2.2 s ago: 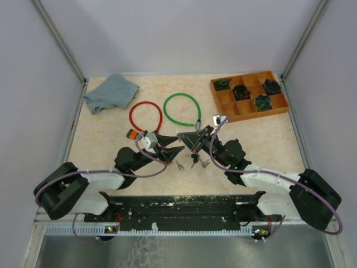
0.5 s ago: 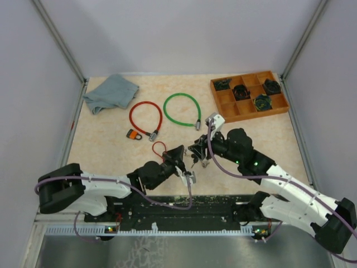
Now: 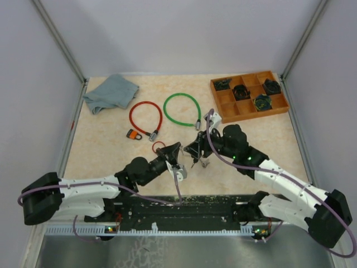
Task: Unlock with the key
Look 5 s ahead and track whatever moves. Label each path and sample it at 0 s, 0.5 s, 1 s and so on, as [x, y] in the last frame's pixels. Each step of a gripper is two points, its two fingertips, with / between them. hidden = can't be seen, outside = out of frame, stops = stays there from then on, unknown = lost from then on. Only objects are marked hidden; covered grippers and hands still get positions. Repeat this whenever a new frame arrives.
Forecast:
small silver keys on a ring: [183, 151] [183, 151] [183, 151] [182, 151] [183, 150] [185, 147] [187, 145] [185, 145] stops
robot's left gripper: [181, 143]/[181, 143] [183, 148]/[183, 148] [183, 148]/[183, 148] [182, 147]/[182, 147] [181, 144]/[183, 148] [171, 140]/[178, 150] [173, 136]/[178, 143] [180, 140]/[180, 142] stops
robot's right gripper: [184, 148]/[189, 144] [181, 149]/[184, 148] [180, 149]/[182, 149] [180, 149]/[180, 148] [182, 146]/[182, 146] [188, 144]/[188, 144] [188, 140]/[188, 140] [185, 141]/[186, 141] stops

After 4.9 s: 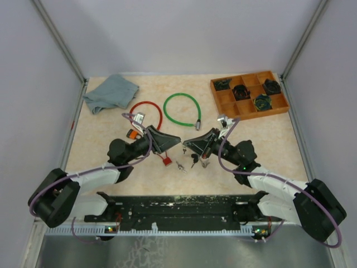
small silver keys on a ring: [184, 146] [184, 145] [185, 146] [185, 146] [185, 146] [185, 147] [185, 147] [186, 147] [186, 149] [188, 152] [191, 155]
robot's left gripper: [180, 138]/[180, 139] [182, 139]/[182, 139] [183, 139]/[183, 139] [183, 137]/[183, 137] [185, 139]/[185, 139] [185, 139]/[185, 139] [184, 139]/[184, 139] [183, 138]/[183, 139] [161, 134]/[174, 135] [151, 151]/[167, 148] [157, 156]/[170, 153]
robot's right gripper: [184, 141]/[184, 141] [184, 141]/[184, 141] [184, 142]/[185, 140] [184, 143]/[185, 141] [184, 142]/[184, 142] [184, 143]/[184, 143] [184, 144]/[185, 143] [185, 144]/[185, 144] [187, 144]/[187, 144] [189, 149]/[189, 149] [193, 154]/[193, 154]

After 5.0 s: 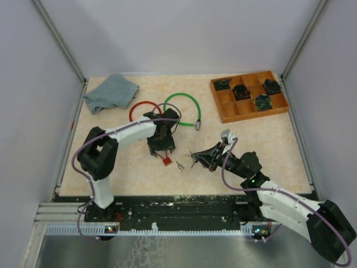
small red cable padlock: [162, 154] [162, 154] [162, 154] [162, 151] [167, 141] [171, 136] [172, 137] [173, 138] stops
small silver keys on a ring: [191, 155] [191, 155] [191, 155] [190, 156] [185, 158] [182, 153] [183, 152] stops
robot's left gripper: [157, 156]/[170, 153] [160, 160]/[170, 158] [163, 162]/[170, 160] [163, 158]/[169, 155] [167, 148]/[173, 144] [174, 143]/[179, 139] [175, 144]/[181, 140] [176, 144]/[181, 141] [176, 145]/[182, 142] stops
robot's right gripper: [193, 154]/[193, 154] [194, 155]/[194, 155] [194, 155]/[194, 155] [193, 156]/[193, 156] [184, 156]/[184, 156] [181, 152]/[181, 152] stops

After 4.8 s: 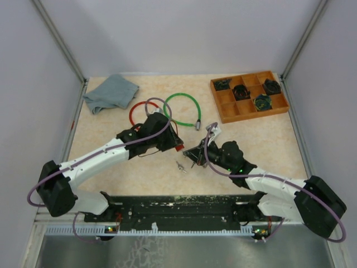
robot's right gripper: [184, 151]/[184, 151] [183, 152]/[183, 152] [184, 150]/[185, 150] [183, 149]/[183, 149] [182, 149]/[182, 149] [182, 145]/[185, 142] [183, 149]/[185, 147] [182, 150]/[183, 149] stops

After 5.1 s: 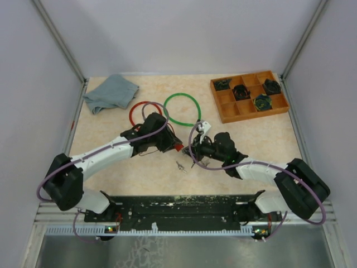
small red cable padlock: [172, 138] [169, 135] stops
small silver keys on a ring: [184, 152] [182, 147] [181, 146] [179, 146] [179, 146] [180, 146] [182, 148] [182, 148] [182, 147] stops
robot's left gripper: [177, 147]/[182, 143] [175, 142]/[179, 137] [173, 139]/[177, 135] [173, 140]/[177, 135] [174, 140]/[178, 136] stops
robot's right gripper: [182, 150]/[182, 149] [180, 143]/[183, 140] [179, 145]/[182, 143] [179, 145]/[180, 144] [179, 142]/[179, 142] [179, 145]/[180, 143] [183, 144]/[186, 141] [182, 148]/[184, 146] [180, 147]/[181, 146] stops

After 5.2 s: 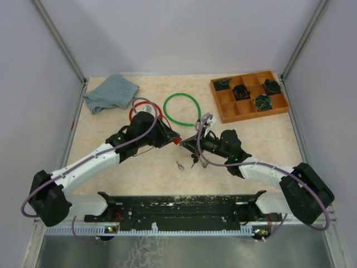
small red cable padlock: [168, 132] [165, 130] [162, 129] [161, 131] [161, 135] [162, 134] [163, 132] [165, 133] [165, 133] [162, 130] [162, 130]
robot's left gripper: [175, 140]/[180, 136] [173, 135]/[176, 132] [170, 132]/[172, 131] [167, 138]/[170, 134] [167, 142]/[170, 137] [167, 142]/[170, 138] [169, 142]/[173, 138] [170, 143]/[174, 139] [170, 141]/[175, 137] [167, 137]/[171, 133] [168, 137]/[171, 133]
robot's right gripper: [180, 143]/[180, 142] [178, 138]/[178, 138] [176, 136]/[176, 136] [176, 142]/[178, 139] [176, 148]/[178, 146] [174, 147]/[174, 147] [175, 146]/[176, 146] [173, 148]/[173, 148] [174, 145]/[177, 142] [177, 143]/[181, 138] [175, 142]/[175, 141]

